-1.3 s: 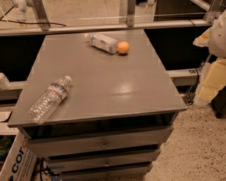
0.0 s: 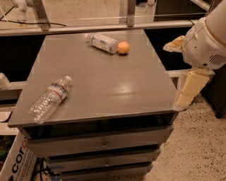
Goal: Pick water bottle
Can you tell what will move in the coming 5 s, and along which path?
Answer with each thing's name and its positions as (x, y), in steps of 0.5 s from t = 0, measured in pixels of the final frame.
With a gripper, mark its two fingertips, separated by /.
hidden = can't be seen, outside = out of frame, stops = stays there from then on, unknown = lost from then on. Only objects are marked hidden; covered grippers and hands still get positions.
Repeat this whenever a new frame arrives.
robot gripper: (164, 48)/(177, 109) (142, 53)/(158, 112) (133, 54)/(149, 112) (130, 54)/(146, 110) (127, 52)/(143, 106) (120, 52)/(135, 105) (101, 57)/(116, 108) (79, 61)/(96, 114) (57, 63)/(77, 117) (58, 62)/(77, 116) (63, 62)/(79, 114)

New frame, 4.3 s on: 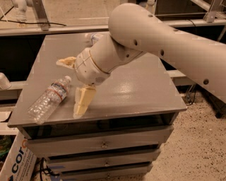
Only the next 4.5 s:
clear water bottle with red-edged label: (50, 100) (50, 100) (50, 100) (50, 100) (50, 100) (50, 100) (51, 99) (51, 98) (52, 96) (53, 88)
robot gripper: (57, 63)/(76, 117) (61, 62)/(78, 115) (56, 62)/(74, 113) (46, 63)/(68, 112) (36, 66)/(64, 112) (36, 73)/(61, 112) (40, 78)/(60, 108) (46, 81)/(60, 104) (52, 85)/(60, 100) (53, 77)/(61, 92)

